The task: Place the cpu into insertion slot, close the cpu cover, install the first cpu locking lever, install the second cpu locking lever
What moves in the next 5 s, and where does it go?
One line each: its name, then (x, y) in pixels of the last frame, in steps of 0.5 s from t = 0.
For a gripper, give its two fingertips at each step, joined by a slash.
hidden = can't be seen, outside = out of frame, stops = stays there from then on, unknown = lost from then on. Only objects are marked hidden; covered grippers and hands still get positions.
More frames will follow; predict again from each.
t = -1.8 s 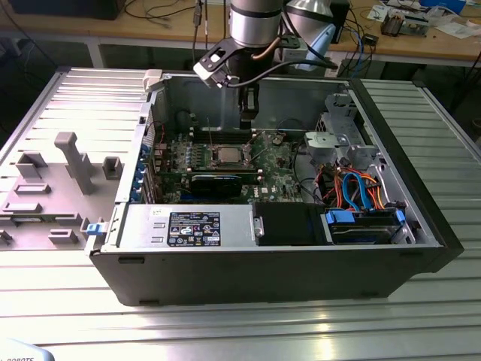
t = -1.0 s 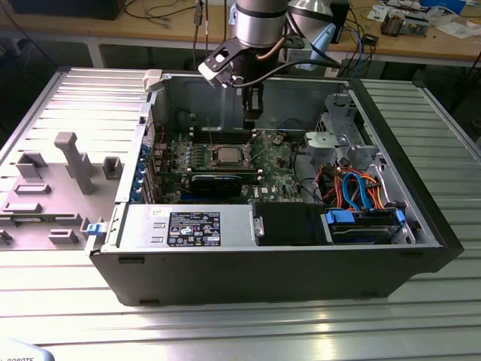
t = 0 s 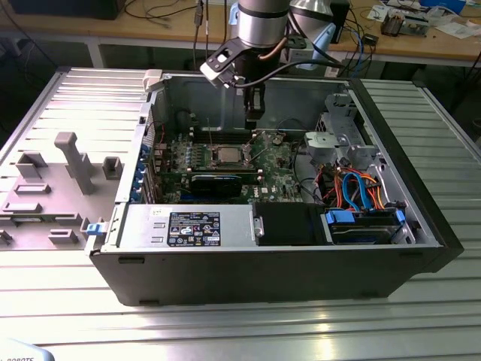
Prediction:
gripper: (250, 128)/(250, 128) (250, 128)/(250, 128) (251, 128)/(251, 128) (251, 128)/(251, 128) (252, 128)/(252, 128) (253, 128)/(252, 128) (254, 128)/(254, 128) (256, 128)/(256, 128) (259, 128)/(259, 128) stops

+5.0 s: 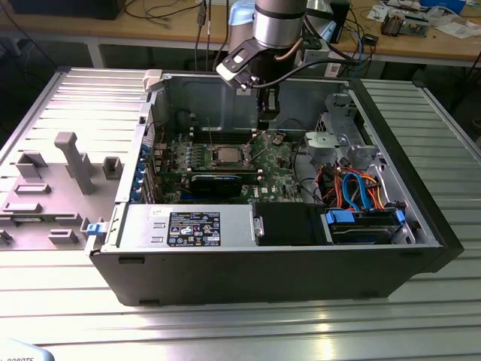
gripper: (262, 128)/(262, 128) (263, 128)/(263, 128) (264, 128)/(264, 128) (264, 129)/(264, 128) (266, 129)/(266, 128) (269, 129)/(269, 129) (270, 129)/(270, 129) (273, 129)/(273, 129) stops

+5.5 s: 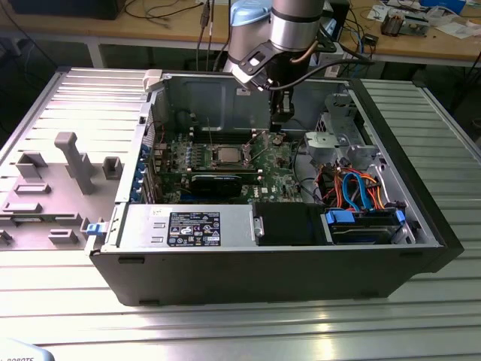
gripper: (274, 131)/(274, 131) (274, 131)/(274, 131) (276, 131)/(276, 131) (277, 134)/(277, 134) (276, 139)/(276, 139) (275, 143)/(275, 143) (272, 143)/(272, 143) stops

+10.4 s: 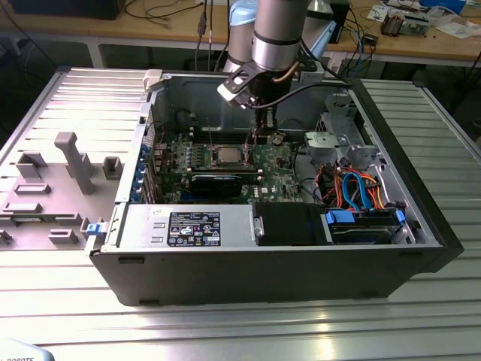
metal CPU socket cover: (250, 144) (250, 144) (249, 144) (249, 144) (247, 144) (247, 144) (247, 144) (247, 144) (243, 146) (233, 152) (231, 153)

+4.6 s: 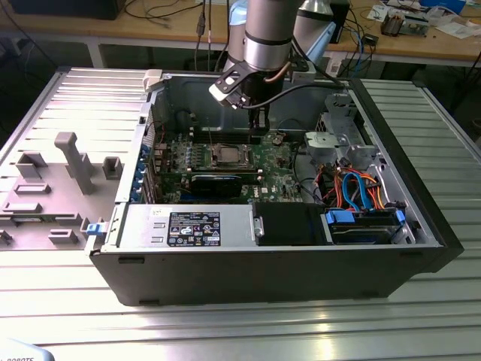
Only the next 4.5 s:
gripper: (254, 143)/(254, 143) (253, 143)/(253, 143) (250, 144)/(250, 144) (244, 148)/(244, 148) (229, 150)/(229, 150) (222, 152)/(222, 152) (220, 154)/(220, 154) stops

